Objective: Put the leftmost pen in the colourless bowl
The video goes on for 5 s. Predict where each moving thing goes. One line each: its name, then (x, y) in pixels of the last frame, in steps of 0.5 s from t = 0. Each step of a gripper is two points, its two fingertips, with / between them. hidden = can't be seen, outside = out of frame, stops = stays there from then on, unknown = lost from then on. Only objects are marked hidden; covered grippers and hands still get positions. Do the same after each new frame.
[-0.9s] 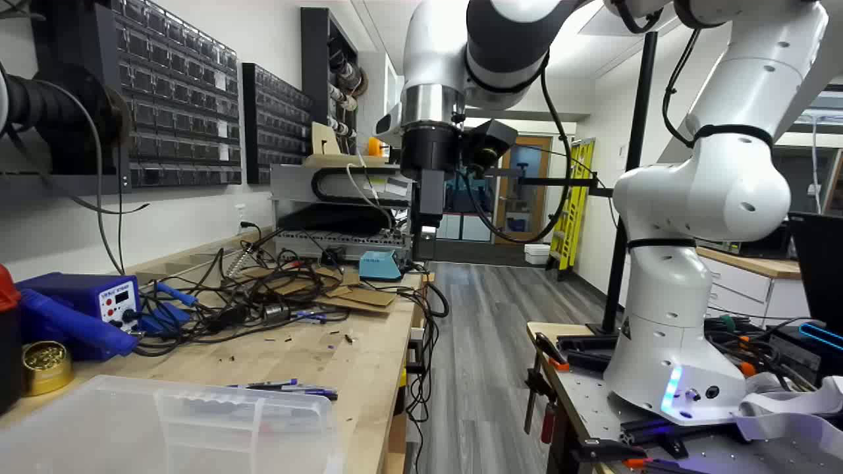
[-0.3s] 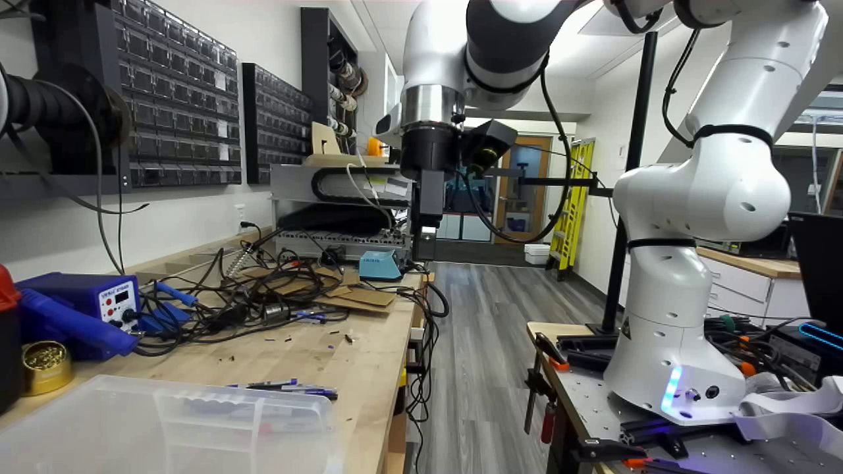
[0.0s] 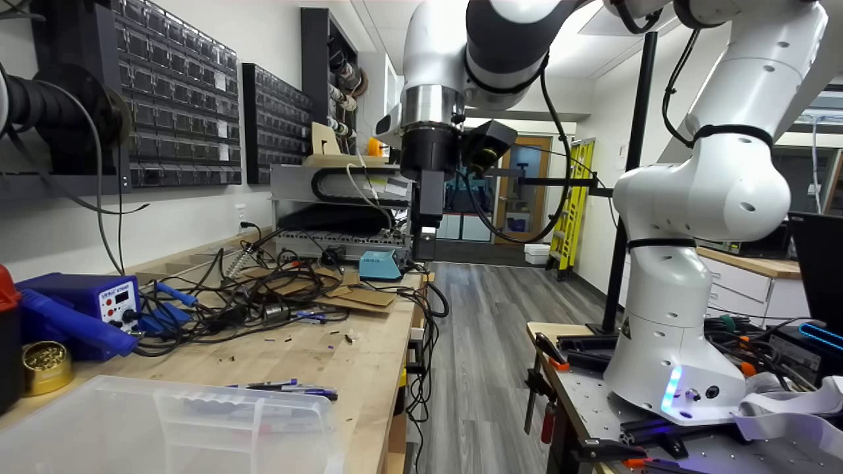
gripper: (418, 261)/(424, 260) (418, 261)/(424, 260) (418, 264)/(424, 265) (396, 283)/(399, 289) (357, 311)/(358, 327) (320, 330)/(318, 352) (300, 350)/(298, 378) (301, 376)/(302, 407) (312, 397)/(314, 431) (320, 411)/(322, 446) (321, 426)/(322, 444)

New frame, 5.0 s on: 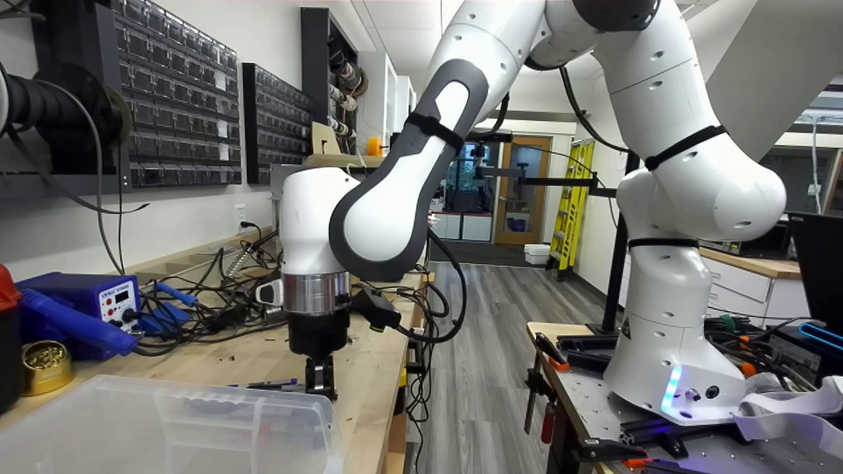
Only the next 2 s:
grey marker pen with red cap: (281, 431) (275, 427) (257, 371) (233, 310) (218, 330)
gripper: (321, 426)/(322, 444) (321, 424)/(321, 429) (298, 370)/(297, 374) (287, 302)/(285, 304) (278, 329)/(275, 332)

